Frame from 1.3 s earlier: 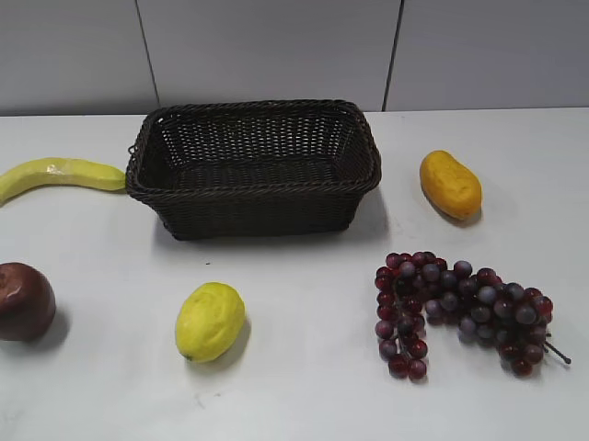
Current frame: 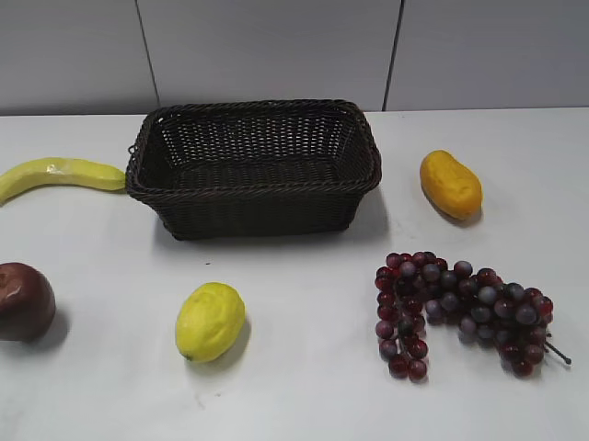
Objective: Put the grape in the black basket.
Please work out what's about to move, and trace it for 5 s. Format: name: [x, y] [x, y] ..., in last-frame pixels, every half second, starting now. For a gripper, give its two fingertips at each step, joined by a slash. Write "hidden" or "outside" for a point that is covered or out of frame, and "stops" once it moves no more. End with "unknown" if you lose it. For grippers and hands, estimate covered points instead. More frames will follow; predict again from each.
bunch of dark purple grapes: [463, 310] [463, 310] [463, 310] [461, 309] [457, 307] [461, 251] [430, 45] [364, 3] [317, 88] [290, 137] [281, 149]
robot's right gripper: outside [587, 255]/outside [487, 292]/[539, 267] [465, 327]/[508, 296] [469, 334]/[491, 318] [473, 278]/[496, 264] [449, 39]/[475, 32] outside [306, 102]/[326, 96] [298, 156]/[316, 151] [273, 120]/[311, 111]

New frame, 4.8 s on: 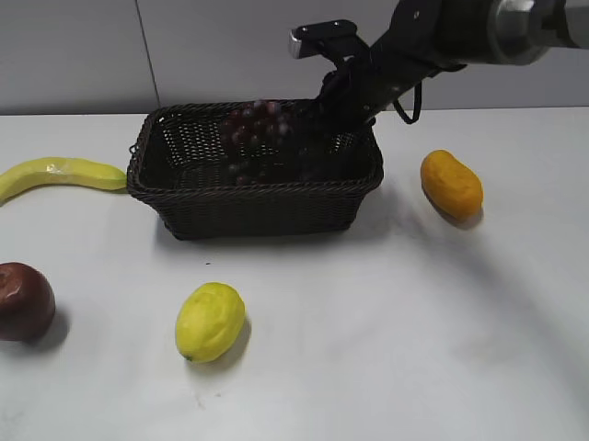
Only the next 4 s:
bunch of dark purple grapes: [284, 145] [276, 156] stops
robot's right gripper: [284, 147]/[316, 138] [276, 70]/[317, 60] outside [520, 5]/outside outside outside stops

